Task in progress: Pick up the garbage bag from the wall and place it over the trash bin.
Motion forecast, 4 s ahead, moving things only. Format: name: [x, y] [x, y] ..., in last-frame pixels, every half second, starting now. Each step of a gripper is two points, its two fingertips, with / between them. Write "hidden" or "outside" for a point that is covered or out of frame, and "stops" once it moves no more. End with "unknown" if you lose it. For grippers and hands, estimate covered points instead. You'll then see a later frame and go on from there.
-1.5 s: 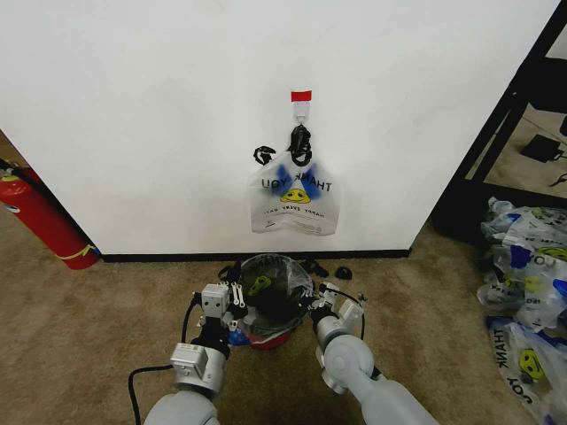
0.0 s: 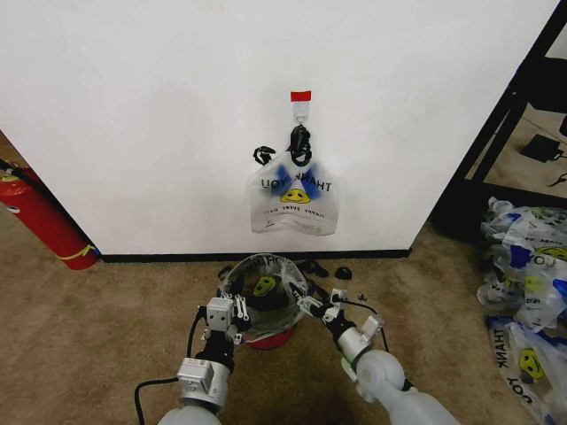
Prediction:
robot's left gripper: [241, 277]/[242, 277] [242, 282]/[242, 282] [244, 284]/[244, 285] [248, 298]/[248, 298] [263, 311]/[278, 318] [265, 314]/[273, 317] [230, 273]/[247, 277] [152, 251]/[195, 249] [158, 253]/[201, 252]
robot's right gripper: [311, 284]/[292, 285] [312, 289]/[300, 296] [317, 283]/[305, 287] [308, 283]/[294, 288] [308, 286]/[294, 291] [313, 277]/[301, 282] [348, 243]/[335, 247] [398, 235]/[368, 248] [418, 268]/[380, 280]

